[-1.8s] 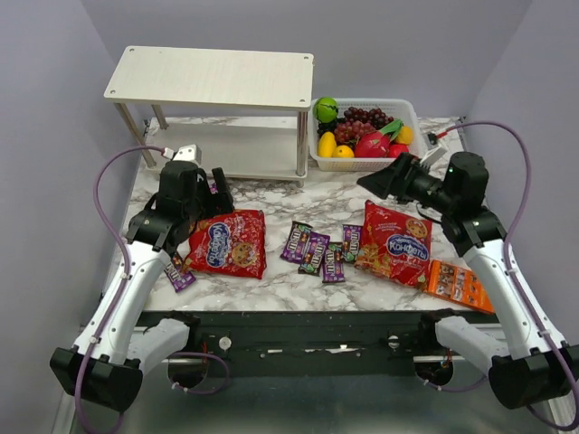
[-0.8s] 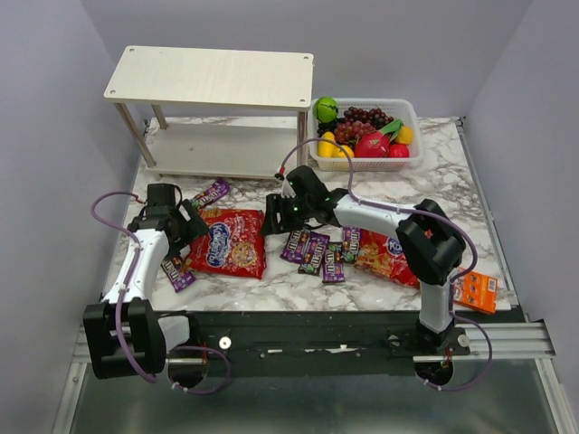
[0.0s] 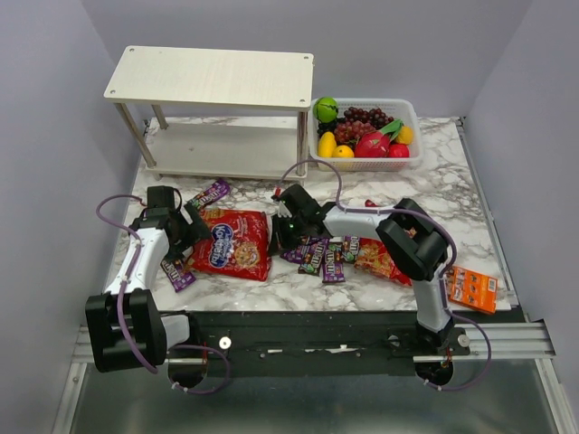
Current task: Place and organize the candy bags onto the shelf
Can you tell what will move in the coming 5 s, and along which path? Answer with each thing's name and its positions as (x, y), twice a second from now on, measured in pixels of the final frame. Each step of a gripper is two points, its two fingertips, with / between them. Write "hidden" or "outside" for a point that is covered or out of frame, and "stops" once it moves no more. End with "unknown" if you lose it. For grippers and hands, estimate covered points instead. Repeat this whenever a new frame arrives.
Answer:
large red candy bag: (229, 243) (260, 247) (262, 248) (260, 248) (260, 248) (260, 248) (261, 249) (259, 245) (236, 230) (225, 199) (220, 135)
robot's left gripper: (185, 254)/(209, 237) (199, 255)/(221, 238) (218, 268)/(235, 249) (219, 266)/(235, 247) (224, 260)/(235, 247) (224, 259)/(235, 245) (228, 257)/(237, 245) (234, 247)/(234, 247) (227, 214)/(227, 214) (222, 184)/(222, 184) (212, 106)/(212, 106)
robot's right gripper: (269, 255)/(269, 255) (301, 248)/(302, 247) (275, 231)/(286, 229) (253, 238)/(261, 236) (255, 237)/(262, 236) (256, 239)/(264, 237) (257, 240)/(264, 239) (263, 239)/(270, 238) (300, 230)/(312, 229) (313, 221)/(326, 220) (323, 215)/(337, 215)

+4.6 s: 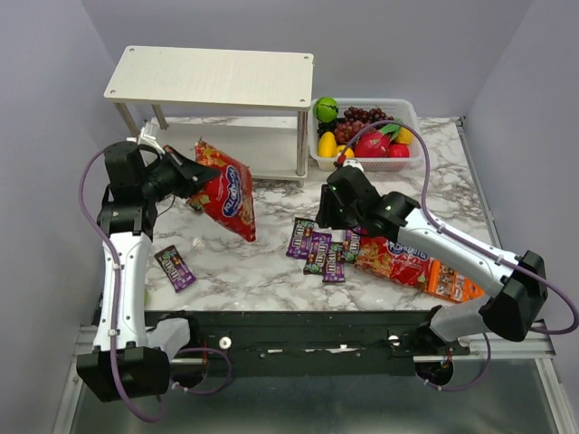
large red candy bag: (224, 190) (219, 116) (190, 63) (169, 62) (157, 75) (157, 72) (162, 66) stops
robot's left gripper: (220, 170)/(220, 170) (209, 83)/(209, 83) (174, 10)/(174, 10) (143, 42)/(143, 42) (128, 77)/(128, 77) (130, 86)/(130, 86) (138, 80)/(138, 80) (139, 77)/(139, 77) (144, 93)/(138, 66) (122, 111)/(120, 75) (116, 174)/(131, 145)
robot's right gripper: (317, 219)/(330, 219) (325, 211)/(338, 211) (333, 205)/(347, 206) (338, 197)/(352, 199) (337, 198)/(351, 199) (338, 198)/(352, 199) (339, 196)/(353, 198) (341, 198)/(354, 200) (338, 197)/(359, 201) (341, 204)/(370, 210) (352, 215)/(380, 225)

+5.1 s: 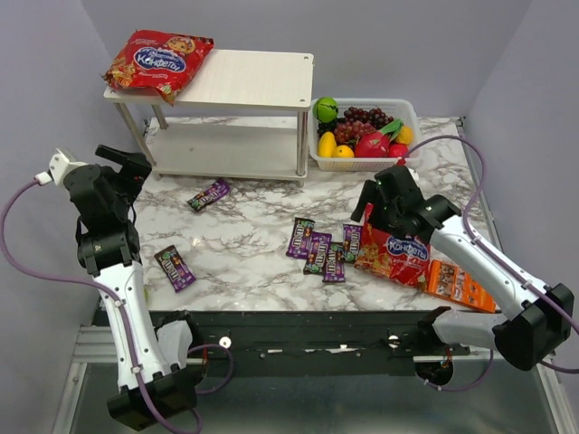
large red candy bag: (395, 245) (395, 245) (380, 245) (363, 245) (346, 245) (346, 245) (346, 245) (347, 245) (349, 245) stops
purple M&M's packet: (300, 238) (300, 238) (300, 238) (282, 236) (264, 233) stops
purple M&M's packet: (318, 253) (318, 253) (318, 253) (299, 251) (280, 250) stops
purple M&M's packet: (333, 262) (333, 262) (333, 262) (317, 264) (301, 266) stops
purple M&M's packet: (352, 243) (352, 243) (341, 237) (322, 236) (303, 236) (303, 236) (303, 236) (305, 233) (308, 229) stops
robot's left gripper: (125, 181)/(142, 154) (198, 212)/(217, 194) (237, 236)/(256, 222) (240, 241)/(260, 227) (265, 250)/(284, 239) (290, 265)/(310, 256) (296, 261)/(316, 251) (300, 261)/(320, 252) (308, 252)/(328, 244) (312, 252)/(330, 247) (324, 256)/(334, 253)
robot's right gripper: (355, 216)/(383, 227) (395, 229)/(420, 245) (373, 249)/(392, 264) (342, 242)/(362, 256) (365, 243)/(388, 254) (368, 255)/(390, 265) (369, 257)/(387, 264) (370, 269)/(379, 273) (372, 270)/(378, 273) stops

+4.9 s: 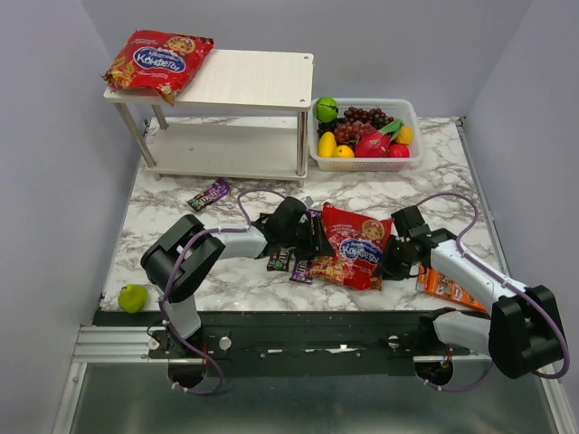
large red candy bag: (352, 247) (356, 243) (336, 223) (349, 197) (345, 160) (302, 89) (282, 75) (271, 73) (268, 80) stops
robot's left gripper: (322, 257)/(335, 254) (333, 245)/(333, 245) (336, 220)/(336, 220) (352, 183)/(352, 183) (344, 138)/(344, 138) (298, 67)/(298, 67) (268, 49)/(268, 49) (251, 64)/(251, 64) (241, 70)/(260, 68) (224, 60)/(247, 55) (271, 42)/(296, 43)
robot's right gripper: (374, 274)/(380, 277) (375, 273)/(381, 276) (378, 259)/(390, 265) (380, 254)/(393, 261) (378, 252)/(392, 258) (377, 252)/(391, 258) (375, 245)/(388, 252) (371, 237)/(384, 243) (370, 237)/(383, 243) (369, 239)/(382, 246) (369, 242)/(382, 248)

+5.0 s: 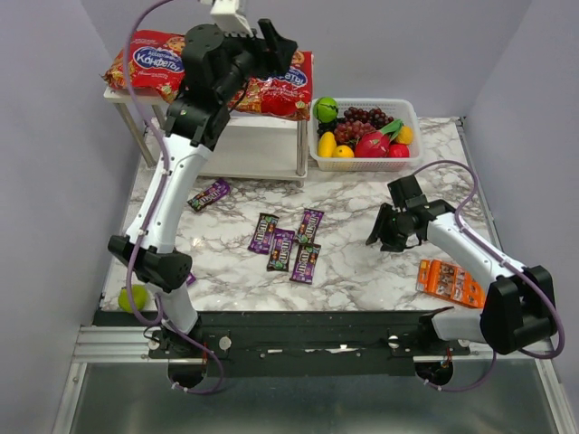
large red candy bag: (268, 80) (262, 77) (257, 73) stops
robot's left gripper: (266, 41)/(292, 42) (277, 72)/(302, 71) (266, 71)/(288, 70) (264, 62)/(284, 64) (259, 62)/(289, 66) (215, 88)/(249, 88) (214, 208)/(242, 201) (237, 248)/(260, 237) (247, 235)/(265, 228) (256, 236)/(263, 234) (258, 237)/(258, 237)
robot's right gripper: (368, 242)/(382, 248) (371, 247)/(384, 253) (370, 248)/(384, 254) (370, 246)/(383, 252) (368, 231)/(387, 238) (363, 220)/(386, 228) (358, 227)/(378, 234) (356, 243)/(376, 251) (355, 249)/(375, 257) (356, 255)/(376, 262) (358, 256)/(377, 264)

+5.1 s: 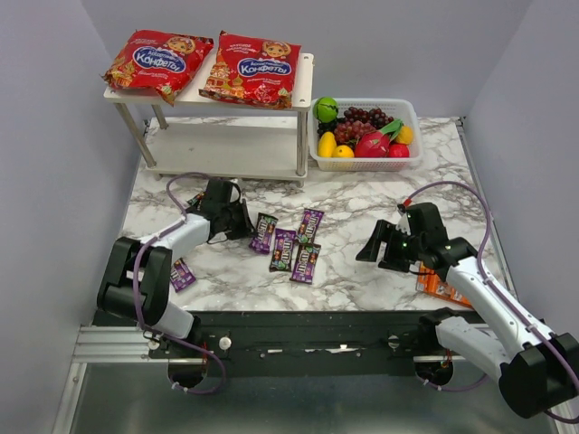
purple M&M's packet: (263, 233) (263, 205) (265, 189) (270, 168) (279, 149) (286, 153) stops
robot's left gripper: (258, 234)/(258, 234) (259, 207)/(259, 207) (259, 188)/(259, 188) (263, 171)/(263, 171) (273, 149)/(273, 149) (280, 154)/(280, 154) (272, 158)/(283, 151) (262, 188)/(274, 180) (250, 238)/(266, 230) (266, 257)/(279, 252) (271, 251)/(278, 248)
robot's right gripper: (358, 256)/(378, 264) (358, 257)/(378, 265) (358, 258)/(378, 266) (357, 255)/(377, 263) (355, 248)/(376, 256) (356, 243)/(377, 251) (358, 244)/(379, 253) (359, 257)/(380, 266) (358, 261)/(378, 270) (359, 268)/(380, 276) (360, 270)/(381, 278)

